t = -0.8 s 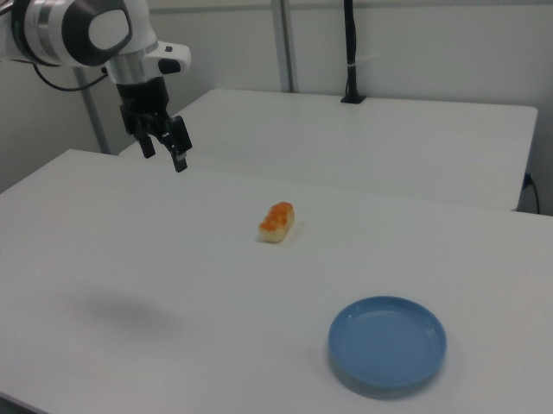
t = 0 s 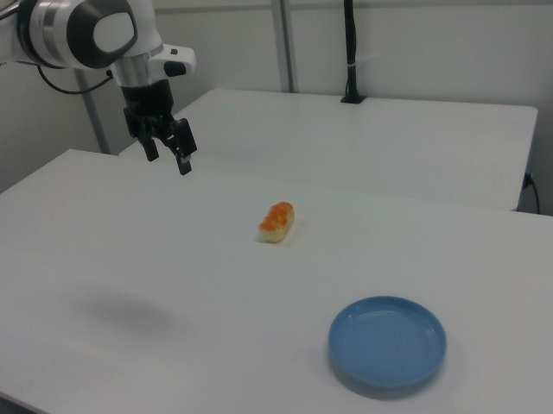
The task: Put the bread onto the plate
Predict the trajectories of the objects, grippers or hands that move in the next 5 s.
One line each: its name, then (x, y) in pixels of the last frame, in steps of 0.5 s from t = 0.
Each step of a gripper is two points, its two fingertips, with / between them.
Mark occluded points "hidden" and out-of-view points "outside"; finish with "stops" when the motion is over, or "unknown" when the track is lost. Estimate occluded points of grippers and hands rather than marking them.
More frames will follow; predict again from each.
orange-topped bread: (276, 222) (276, 222) (276, 222) (276, 222) (276, 222) (276, 222) (276, 222) (276, 222) (277, 219) (282, 204) (292, 197)
gripper: (185, 173)/(156, 160) (187, 173)/(157, 161) (186, 175)/(157, 163) (185, 176)/(156, 164) (192, 186)/(161, 175) (235, 186)/(199, 181) (268, 199)/(236, 193) (276, 207)/(246, 201) (276, 225)/(249, 220) (269, 222)/(265, 221) (282, 197)/(279, 197)

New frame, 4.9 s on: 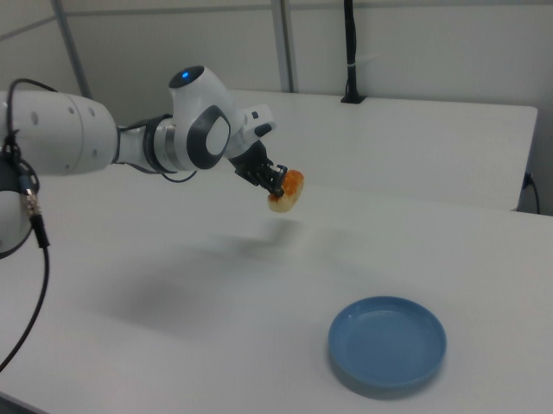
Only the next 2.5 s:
orange-topped bread: (286, 191) (331, 235) (360, 272) (377, 303) (388, 321) (389, 320)
gripper: (279, 196)/(277, 196) (316, 231)/(313, 231) (373, 282)/(369, 282) (388, 322)/(384, 322) (414, 322)/(375, 324) (339, 259)/(295, 247)

